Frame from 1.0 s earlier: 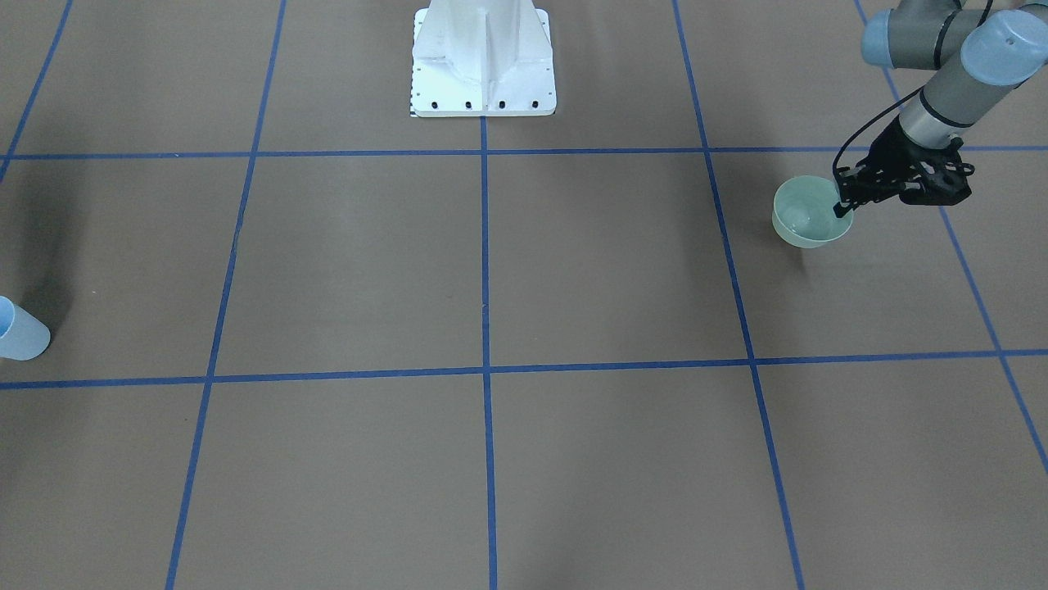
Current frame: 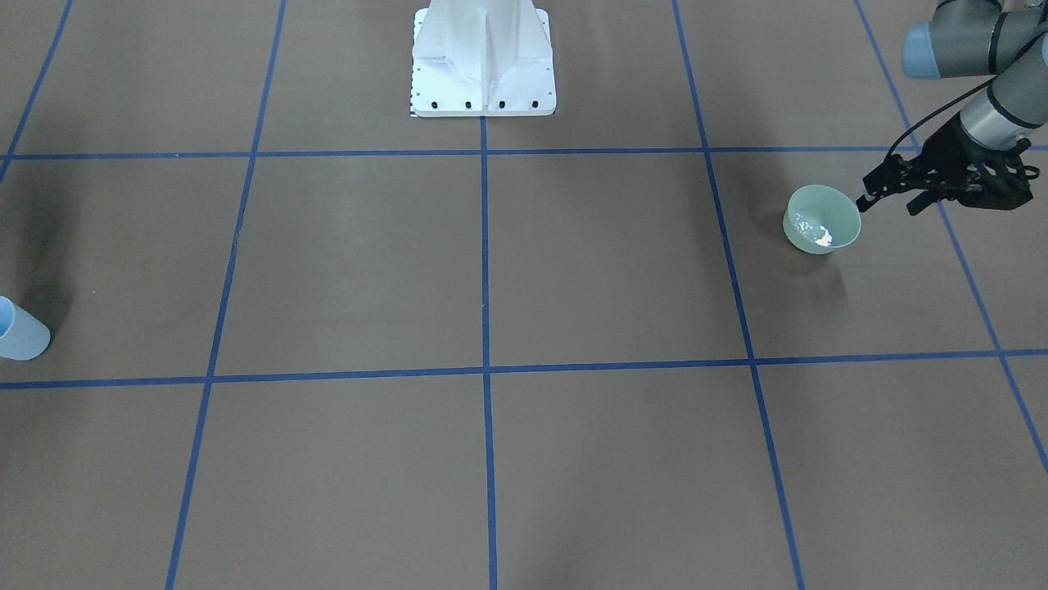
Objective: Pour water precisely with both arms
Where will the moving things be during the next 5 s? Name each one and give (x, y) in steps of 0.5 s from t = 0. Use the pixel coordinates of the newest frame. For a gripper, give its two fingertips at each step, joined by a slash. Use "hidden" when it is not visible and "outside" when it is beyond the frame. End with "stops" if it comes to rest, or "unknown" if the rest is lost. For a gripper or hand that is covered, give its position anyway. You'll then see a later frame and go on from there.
robot's left gripper: (907, 214)/(860, 210) outside/(986, 234) outside outside outside outside outside outside outside outside outside

